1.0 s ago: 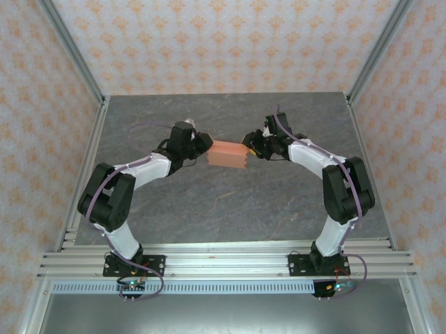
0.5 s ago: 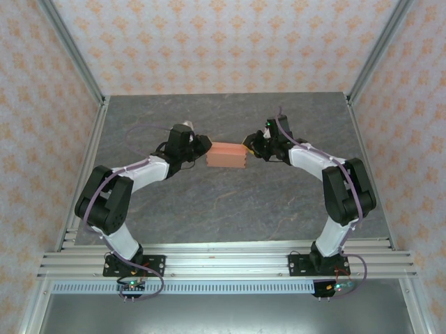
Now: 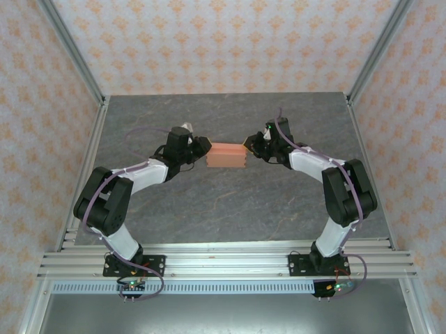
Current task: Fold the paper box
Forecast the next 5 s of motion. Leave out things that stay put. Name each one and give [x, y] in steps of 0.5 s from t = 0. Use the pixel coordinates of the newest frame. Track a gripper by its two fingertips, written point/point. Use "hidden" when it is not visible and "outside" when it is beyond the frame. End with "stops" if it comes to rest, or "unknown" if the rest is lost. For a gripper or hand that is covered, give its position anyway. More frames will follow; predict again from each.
salmon-pink paper box: [226, 155] [226, 155] [226, 156] [227, 157] [227, 157] [229, 157] [229, 157] [230, 157] [230, 158] [231, 163] [229, 167]
robot's left gripper: [207, 147]/[210, 145] [207, 148]/[209, 146] [205, 151]/[210, 148] [205, 154]/[210, 151] [208, 152]/[210, 151] [209, 152]/[211, 151] [210, 152]/[212, 151] [210, 152]/[212, 151] [210, 154]/[212, 153] [210, 164]/[213, 163] [203, 193]/[209, 192]
robot's right gripper: [245, 145]/[246, 146] [245, 145]/[246, 146] [244, 145]/[246, 146] [244, 145]/[246, 146] [245, 148]/[247, 149] [243, 140]/[251, 146] [246, 149]/[257, 155] [247, 151]/[251, 154] [249, 151]/[250, 152] [249, 161]/[252, 162] [251, 177]/[256, 179]

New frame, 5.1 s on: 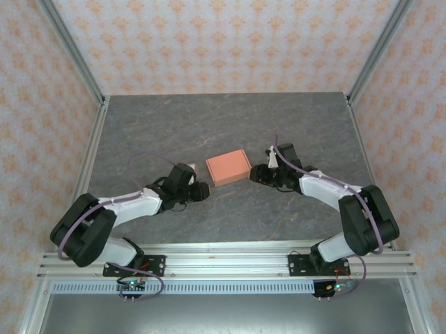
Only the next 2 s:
robot's left gripper: [201, 191]/[207, 190] [142, 160]/[167, 153] [115, 170]/[141, 160] [129, 162]/[153, 158] [136, 156]/[160, 155]
robot's right gripper: [251, 175]/[259, 177] [285, 139]/[309, 144] [310, 152]/[335, 162] [305, 155]/[329, 161] [305, 150]/[328, 156]

